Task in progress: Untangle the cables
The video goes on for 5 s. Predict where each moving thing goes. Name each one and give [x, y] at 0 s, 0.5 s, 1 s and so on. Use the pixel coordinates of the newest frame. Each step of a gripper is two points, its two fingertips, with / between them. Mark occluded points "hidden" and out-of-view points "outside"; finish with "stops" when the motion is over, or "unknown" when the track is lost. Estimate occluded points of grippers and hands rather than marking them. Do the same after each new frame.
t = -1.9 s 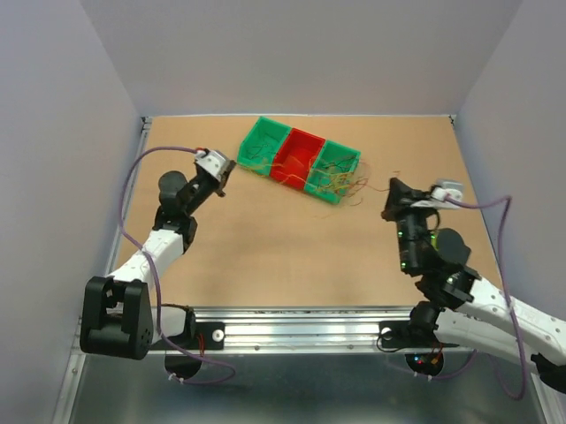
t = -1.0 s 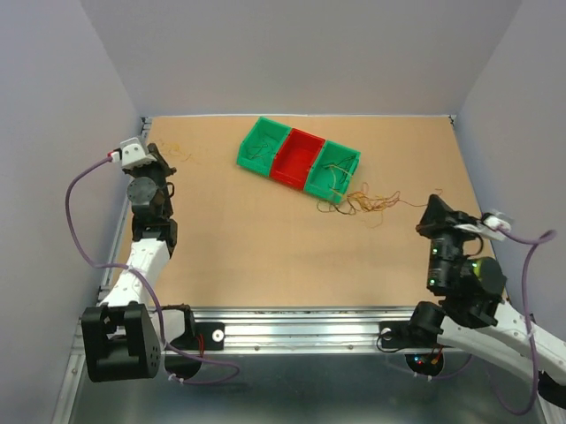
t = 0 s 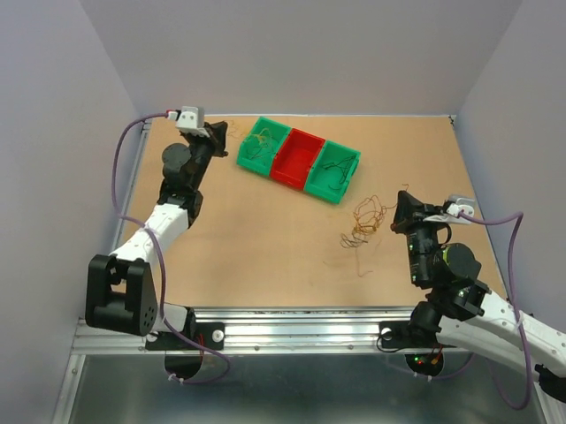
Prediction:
thin yellow cable: [253, 137] [280, 140] [292, 147] [293, 157] [294, 167] stops
thin yellow cable: [365, 226] [366, 225] [363, 226] [356, 230] [349, 233] [328, 236] [311, 230] [314, 231] [307, 231] [303, 231] [299, 221]
thin red-brown cable: [371, 214] [370, 214] [364, 216] [357, 218] [350, 220] [330, 222] [310, 216] [313, 220] [307, 220] [303, 220] [299, 212]
thin black cable: [355, 238] [355, 232] [355, 231] [353, 234] [351, 237] [329, 235] [312, 229] [318, 233] [310, 233] [305, 232] [301, 221]
robot's left gripper: [224, 122]/[224, 122] [265, 114]/[265, 114] [279, 139]/[279, 139] [281, 148]/[293, 151] [274, 149]/[297, 162] [291, 155]/[311, 177] [288, 157]/[307, 181] [297, 173]/[309, 200] [305, 183]/[311, 212] [310, 199]/[310, 199] [308, 188]/[308, 188]
robot's right gripper: [398, 189]/[398, 189] [400, 189]/[400, 189] [405, 188]/[405, 188] [398, 189]/[398, 189] [357, 182]/[357, 182] [336, 187]/[336, 187] [316, 182]/[316, 182] [313, 181]/[313, 181] [314, 177]/[314, 177] [299, 187]/[299, 187] [292, 188]/[314, 179]

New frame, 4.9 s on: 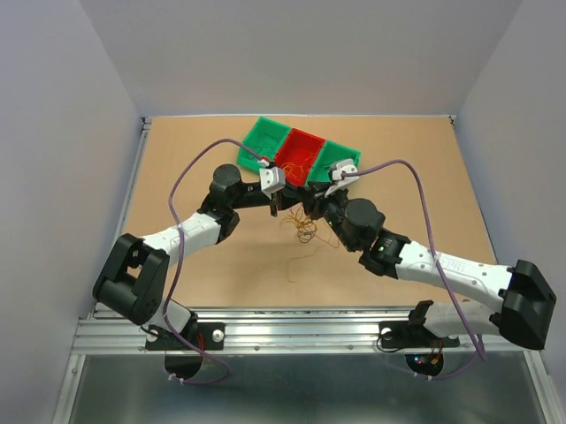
thin yellow cable: [303, 231] [288, 194] [284, 198] [282, 199] [279, 195] [283, 199] [285, 199] [302, 185] [371, 199] [377, 223] [323, 224]
thin red-brown cable: [302, 221] [288, 187] [283, 191] [280, 189] [278, 187] [280, 191] [283, 190] [283, 173] [246, 156] [217, 159] [228, 161]
thin black cable: [306, 231] [289, 194] [286, 201] [284, 206] [278, 194] [283, 202] [286, 205] [298, 197] [360, 223] [394, 261] [328, 245]
robot's left gripper: [311, 195]/[311, 195] [293, 167]/[293, 167] [286, 166]/[286, 166] [282, 160]/[282, 160] [278, 157]/[278, 157] [281, 160]/[281, 160] [282, 162]/[282, 162] [272, 152]/[272, 152] [198, 133]/[198, 133] [207, 130]/[207, 130] [216, 133]/[216, 133]
robot's right gripper: [294, 187]/[305, 182] [293, 208]/[316, 193] [285, 220]/[307, 200] [292, 203]/[292, 203] [300, 194]/[318, 182] [301, 195]/[322, 182] [293, 192]/[311, 181] [326, 168]/[326, 168] [437, 186]/[437, 186] [400, 189]/[400, 189] [332, 197]/[332, 197]

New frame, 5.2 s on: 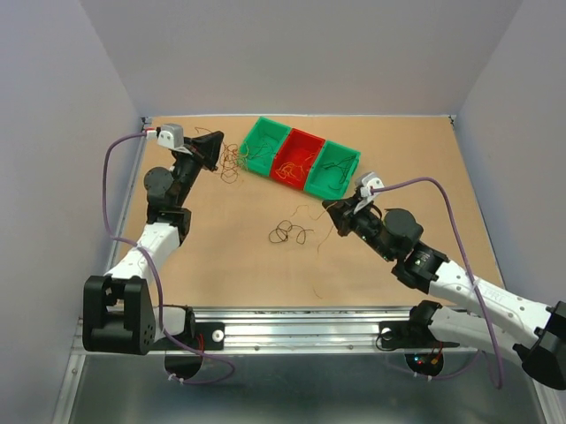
thin yellow cable: [318, 230] [319, 239] [320, 248] [320, 248] [320, 248] [319, 245] [321, 242] stops
thin red-brown cable: [230, 161] [238, 176] [244, 191] [231, 208] stops
thin black cable: [289, 232] [288, 233] [287, 233] [287, 233] [287, 232] [294, 210] [310, 192] [325, 178] [333, 174] [331, 178] [331, 178]
robot's left gripper: [221, 132]/[221, 132] [238, 139]/[238, 139] [236, 139]/[249, 146] [223, 136]/[248, 149] [223, 138]/[249, 150] [226, 139]/[251, 152] [236, 142]/[259, 159] [273, 163]/[287, 188] [272, 162]/[287, 187] [279, 168]/[292, 195] [289, 176]/[303, 202]
robot's right gripper: [320, 202]/[320, 202] [312, 209]/[314, 208] [298, 226]/[308, 211] [279, 236]/[290, 218] [273, 232]/[277, 226] [269, 213]/[269, 213] [304, 171]/[304, 171] [329, 159]/[329, 159] [332, 151]/[332, 151] [330, 149]/[345, 154] [313, 184]/[339, 179]

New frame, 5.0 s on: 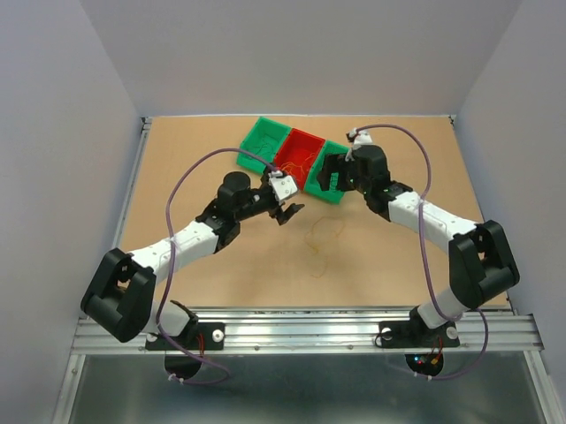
thin yellow cable: [322, 240] [322, 240] [322, 240] [322, 240] [322, 240] [320, 240] [304, 214] [291, 173] [288, 159] [288, 165] [290, 169]
robot's left gripper: [291, 178]/[304, 204] [268, 156]/[289, 179] [267, 156]/[288, 177] [263, 153]/[285, 174] [261, 152]/[284, 173] [259, 153]/[282, 173] [233, 143]/[260, 157] [227, 141]/[254, 152] [244, 144]/[267, 156] [258, 160]/[275, 170] [261, 159]/[278, 169]
robot's right gripper: [316, 178]/[341, 174] [314, 200]/[343, 199] [328, 210]/[355, 218] [313, 225]/[340, 234] [305, 223]/[332, 232] [319, 227]/[319, 227] [307, 194]/[307, 194] [310, 150]/[310, 150] [313, 131]/[313, 131] [312, 148]/[312, 148] [300, 159]/[300, 159]

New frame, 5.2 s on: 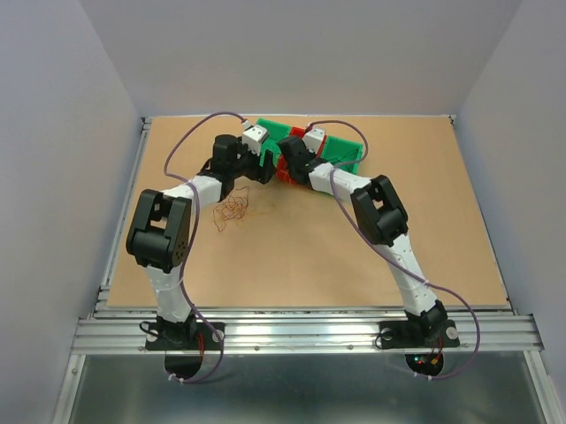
thin yellow cable: [292, 169] [294, 165] [295, 161] [295, 156] [295, 155] [295, 155] [296, 155] [295, 154] [297, 149] [299, 148] [296, 152]
robot's left gripper: [259, 160]/[276, 169] [250, 147]/[268, 157] [249, 150]/[267, 160] [245, 149]/[265, 159] stops
robot's right gripper: [301, 162]/[301, 162] [302, 164]/[307, 165] [303, 150]/[316, 152] [282, 172]/[305, 170] [276, 184]/[303, 184] [276, 182]/[302, 186] [280, 177]/[294, 181] [289, 180]/[289, 180] [298, 152]/[298, 152] [302, 161]/[302, 161] [301, 163]/[301, 163]

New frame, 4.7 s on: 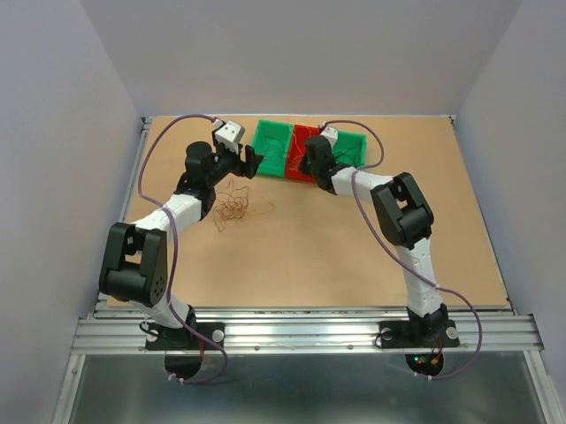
green and red three-compartment bin: [308, 154] [307, 160] [304, 175] [301, 186] [300, 191] [301, 192] [301, 191] [302, 189] stops
thin yellow cable: [302, 164] [302, 170] [300, 186] [298, 198] [298, 203] [298, 204] [298, 203] [299, 202] stops
thin yellow cable: [298, 149] [294, 154] [288, 168] [286, 176] [285, 179] [283, 186] [287, 188] [289, 190] [291, 188] [293, 189] [302, 196]
robot's left gripper: [243, 145]/[263, 156] [244, 147]/[263, 158] [244, 148]/[264, 159] [248, 144]/[269, 155] [265, 143]/[281, 151] [281, 162]/[281, 162] [280, 165]/[280, 165] [283, 169]/[283, 169] [279, 165]/[279, 165] [281, 167]/[281, 167] [298, 169]/[298, 169]
robot's right gripper: [304, 162]/[304, 162] [303, 168]/[303, 168] [299, 191]/[299, 191] [298, 201]/[298, 201] [300, 204]/[300, 204] [300, 205]/[300, 205] [299, 203]/[299, 203] [301, 197]/[301, 197] [303, 191]/[311, 191] [300, 189]/[317, 189] [303, 164]/[323, 164]

